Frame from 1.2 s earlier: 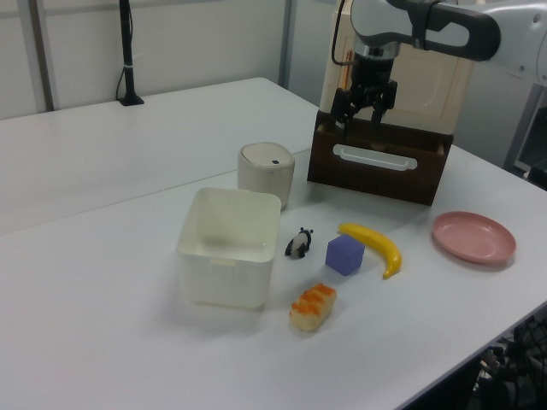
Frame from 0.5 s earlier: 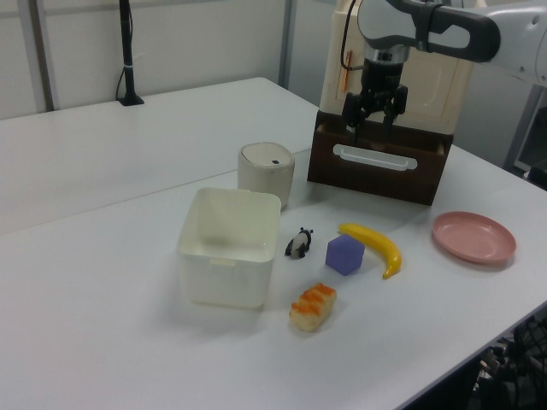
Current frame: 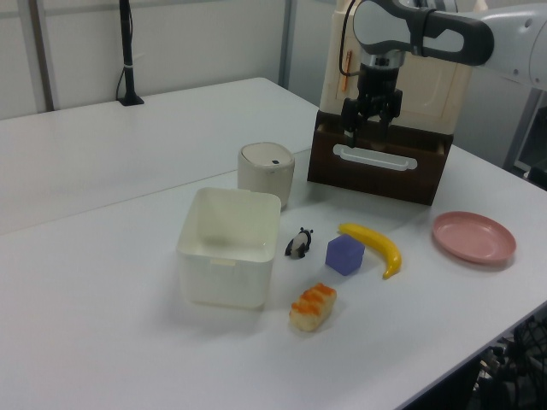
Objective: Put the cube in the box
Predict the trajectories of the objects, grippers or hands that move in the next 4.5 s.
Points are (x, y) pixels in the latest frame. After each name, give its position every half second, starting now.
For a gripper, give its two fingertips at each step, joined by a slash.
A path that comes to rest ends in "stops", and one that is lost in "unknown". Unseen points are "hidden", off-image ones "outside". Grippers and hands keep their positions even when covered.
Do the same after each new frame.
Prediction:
purple cube: (344, 255) (344, 255) (344, 255) (344, 255) (344, 255) (342, 237) (319, 182) (250, 195) (216, 243) (215, 246)
gripper: (380, 137)/(351, 146) (358, 149)/(335, 162) (366, 177)/(350, 190) (358, 209)/(338, 225) (358, 240)/(338, 260) (346, 244)/(333, 256) (329, 169)/(314, 178) (252, 190)/(226, 200) (279, 176)/(244, 188) (344, 150)/(310, 159)

